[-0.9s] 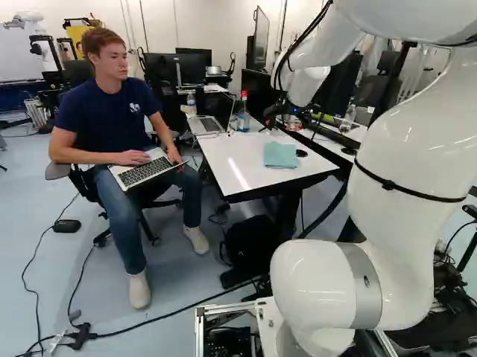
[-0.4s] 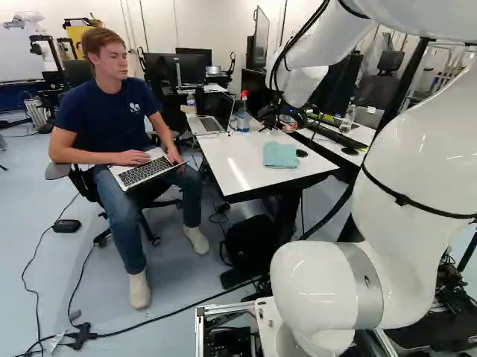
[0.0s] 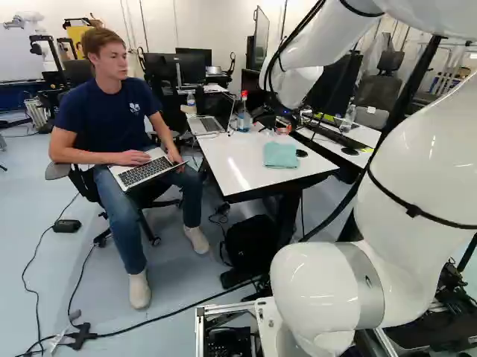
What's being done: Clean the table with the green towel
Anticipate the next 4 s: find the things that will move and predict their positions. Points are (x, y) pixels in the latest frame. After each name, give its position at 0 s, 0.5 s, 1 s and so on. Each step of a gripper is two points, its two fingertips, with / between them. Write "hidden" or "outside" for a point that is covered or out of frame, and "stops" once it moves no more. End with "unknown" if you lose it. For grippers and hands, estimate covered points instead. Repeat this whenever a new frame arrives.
robot's right gripper: (255, 125)/(285, 130) (246, 126)/(276, 131) (243, 127)/(273, 131) (244, 130)/(274, 133) (245, 135)/(275, 137) (246, 142)/(276, 144) (246, 150)/(277, 151) (246, 157)/(277, 156) (246, 161)/(278, 160)

